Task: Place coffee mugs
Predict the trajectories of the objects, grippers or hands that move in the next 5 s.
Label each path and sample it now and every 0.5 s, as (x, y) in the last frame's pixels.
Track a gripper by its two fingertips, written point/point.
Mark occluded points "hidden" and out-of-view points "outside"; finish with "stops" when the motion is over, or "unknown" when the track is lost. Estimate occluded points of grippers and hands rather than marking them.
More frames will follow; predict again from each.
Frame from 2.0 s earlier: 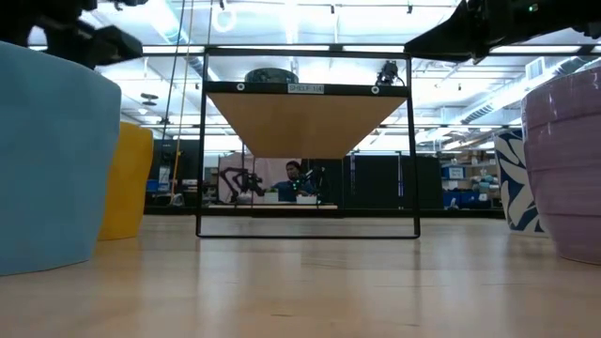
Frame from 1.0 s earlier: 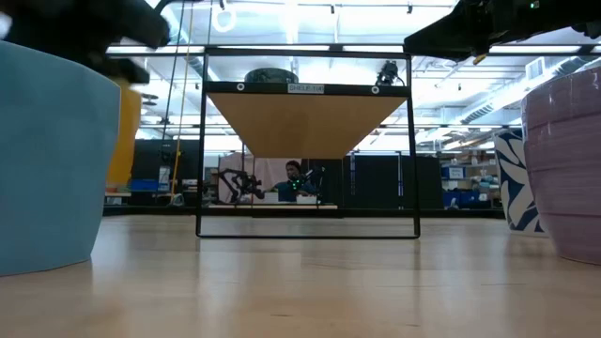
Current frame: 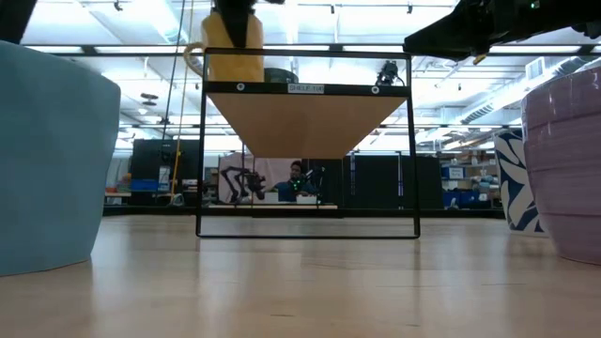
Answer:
yellow mug: (231, 53) (254, 68) (258, 72) (263, 75) stops
light blue faceted mug: (21, 158) (21, 158) (21, 158) (21, 158) (21, 158) (21, 158) (21, 158) (21, 158) (21, 158) (24, 158) (32, 145)
robot's left gripper: (241, 56)/(242, 54) (267, 74)/(268, 73) (275, 78)/(276, 77) (274, 86)/(275, 84) (273, 87)/(276, 81) (275, 77)/(277, 72) (280, 17)/(281, 10) outside outside outside outside

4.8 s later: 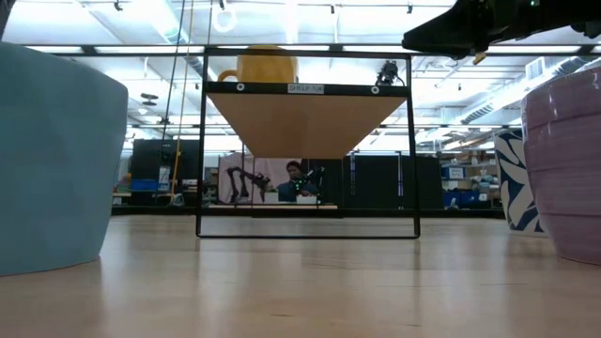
light blue faceted mug: (28, 158) (37, 126) (45, 95) (89, 70) (157, 50) (219, 34) (250, 36) (260, 43) stops
robot's left gripper: outside outside outside outside (173, 3)/(171, 0) (210, 22)/(207, 20) (242, 23)/(240, 21) (244, 40)/(241, 38) (249, 43)/(238, 37) (249, 29)/(234, 19) outside

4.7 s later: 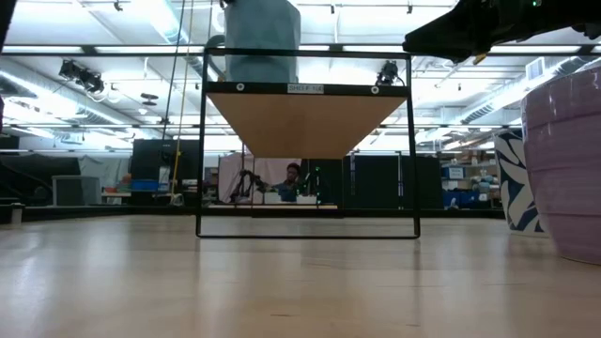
blue and white patterned mug: (537, 182) (537, 182) (537, 182) (537, 182) (537, 182) (537, 182) (537, 182) (494, 150) (441, 110) (387, 69) (347, 80)
robot's left gripper: (247, 18)/(233, 7) outside outside (207, 24)/(202, 21) (204, 53)/(202, 51) (205, 50)/(203, 48) (205, 50)/(203, 48) (205, 52)/(202, 51) (205, 50)/(203, 49) stops
robot's right gripper: (405, 41)/(403, 48) (406, 41)/(403, 48) (409, 35)/(404, 44) (400, 76)/(401, 86) (452, 85)/(448, 93) (556, 106)/(539, 110) (565, 153)/(549, 155) (558, 179)/(553, 179) (476, 121)/(474, 121) (387, 75)/(386, 75) (342, 84)/(341, 85)

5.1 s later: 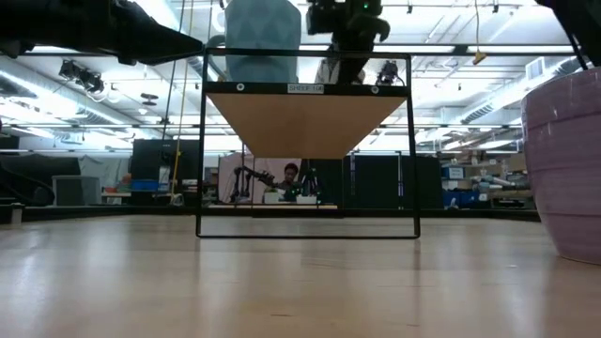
blue and white patterned mug: (339, 83) (334, 86) (328, 91) (325, 96) stops
robot's right gripper: (340, 92)/(339, 92) (330, 95)/(329, 95) (330, 97)/(328, 98) (330, 96)/(327, 97) (328, 95)/(325, 95) (325, 95)/(321, 94) (324, 86)/(320, 83) (340, 41)/(335, 48) outside/(427, 27) (512, 14)/(505, 59) outside/(593, 72)

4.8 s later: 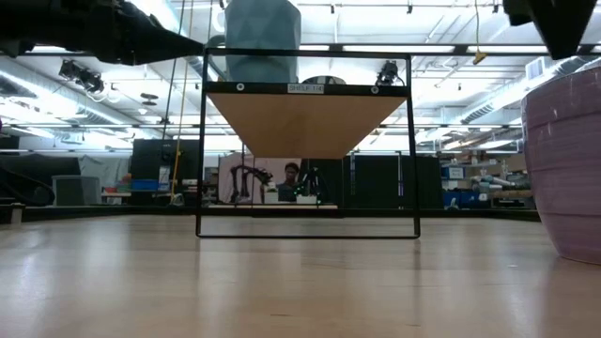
purple ribbed mug: (595, 166) (591, 167) (586, 167) (582, 159) (580, 120) (550, 62) (471, 78) (411, 59) (371, 64) (341, 75) (334, 79)
robot's left gripper: (205, 47)/(204, 48) (205, 32)/(205, 33) (205, 31)/(205, 32) (205, 31)/(205, 32) (205, 31)/(205, 33) (205, 32)/(205, 32) (205, 42)/(204, 41) (195, 45)/(196, 43) (185, 32)/(185, 28) stops
robot's right gripper: (565, 4)/(563, 55) outside outside outside outside (579, 64)/(573, 69) (479, 87)/(477, 88) (412, 68)/(410, 70) (360, 68)/(359, 70) (339, 87)/(337, 88) (334, 85)/(332, 88)

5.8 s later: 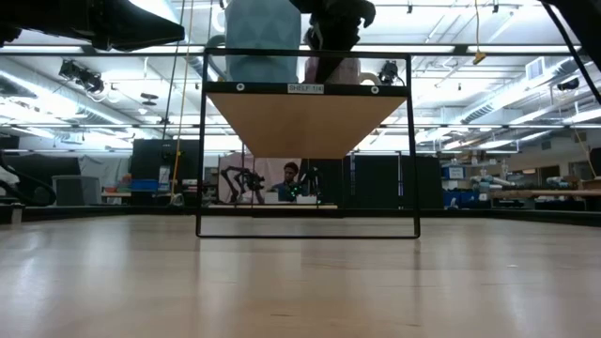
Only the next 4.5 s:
robot's right gripper: (320, 82)/(314, 85) (313, 80)/(305, 80) (311, 81)/(304, 79) (311, 74)/(304, 70) (326, 37)/(321, 37) outside/(415, 14) outside outside outside outside

